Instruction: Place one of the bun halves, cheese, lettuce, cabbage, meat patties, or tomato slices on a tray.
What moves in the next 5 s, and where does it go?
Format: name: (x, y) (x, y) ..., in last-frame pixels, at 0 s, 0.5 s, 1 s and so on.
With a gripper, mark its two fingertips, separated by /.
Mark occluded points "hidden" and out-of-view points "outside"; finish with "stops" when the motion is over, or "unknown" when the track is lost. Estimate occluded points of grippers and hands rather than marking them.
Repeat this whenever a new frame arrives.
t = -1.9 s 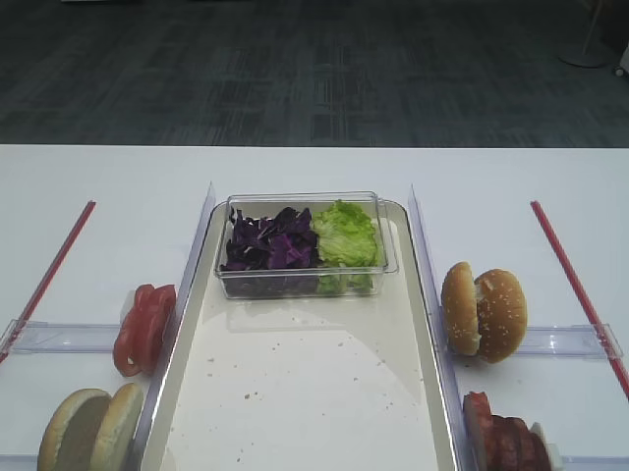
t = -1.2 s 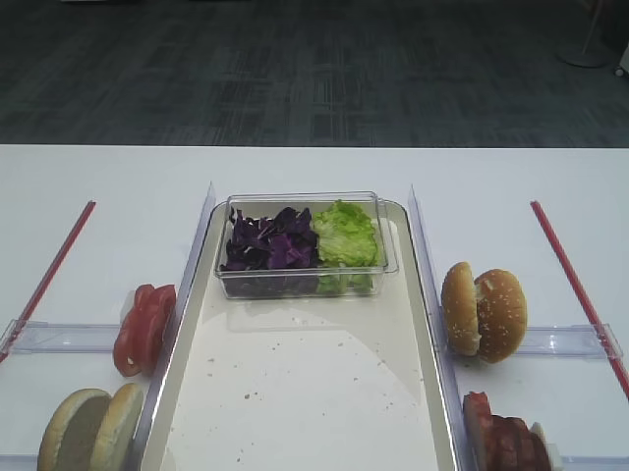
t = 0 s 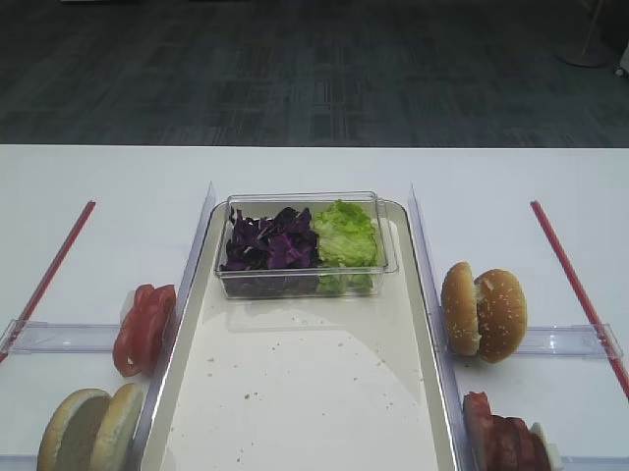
robot's left gripper: outside outside outside outside outside outside outside/(53, 385) (9, 416)/(96, 422) (51, 469)/outside (99, 432)/(177, 439) (100, 446)/(172, 454)

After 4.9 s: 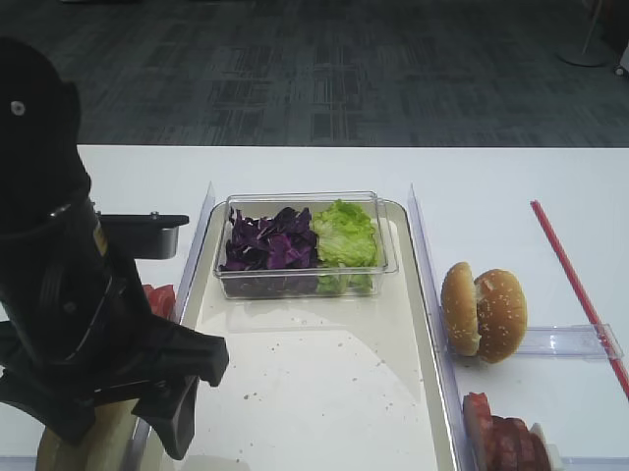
plain bun half: (116, 434) (116, 434) (116, 434) (116, 434) (115, 434) (112, 434) (109, 434) (113, 426) (116, 417) (135, 401) (163, 379)
robot's left gripper: (99, 443)/(172, 450) (111, 431)/(176, 439) (105, 443)/(164, 453) (109, 442)/(155, 450) (105, 433)/(135, 439) (109, 434)/(129, 438) (110, 433)/(122, 436) (108, 434)/(120, 437) (109, 423)/(120, 426) (140, 370)/(151, 372) (142, 366)/(153, 368)

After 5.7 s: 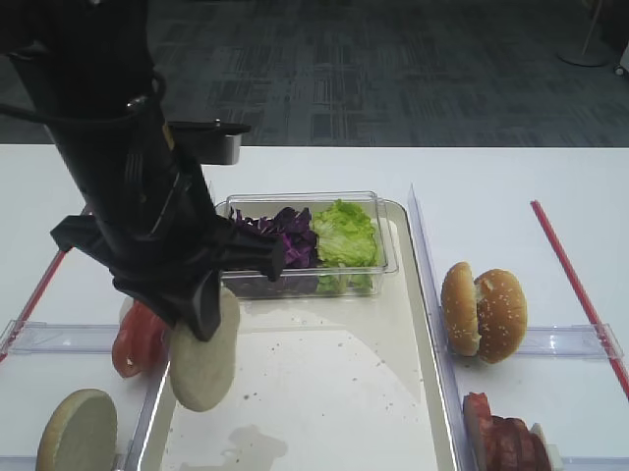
plain bun half: (204, 348) (261, 368) (286, 358) (296, 365) (300, 379) (304, 385) (301, 387) (299, 389) (295, 393) (300, 400) (301, 401)
robot's left gripper: (202, 331)/(212, 333) (265, 371)/(274, 372) (280, 334)/(287, 332) (290, 350)/(296, 348) (291, 368)/(297, 367) (292, 375)/(298, 373) (288, 377)/(294, 376) (278, 380)/(296, 377) (269, 383)/(299, 378) (260, 365)/(293, 363) (238, 316)/(273, 319)

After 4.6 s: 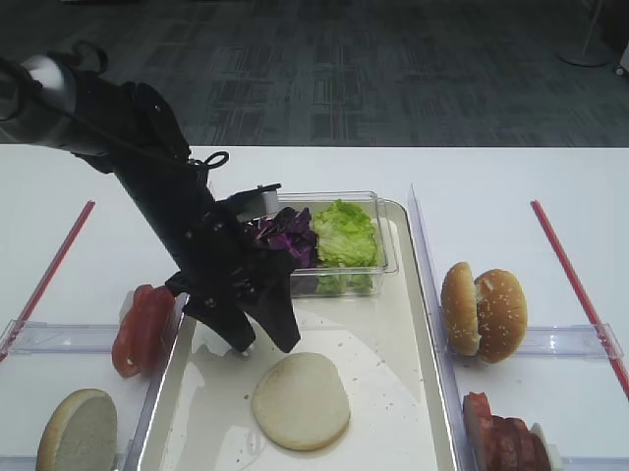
robot's left gripper: (258, 352)/(291, 352) (225, 304)/(260, 308) (159, 258)/(198, 269) (133, 237)/(174, 247) (59, 221)/(103, 224) (37, 217)/(82, 219) outside/(40, 156) outside outside stops

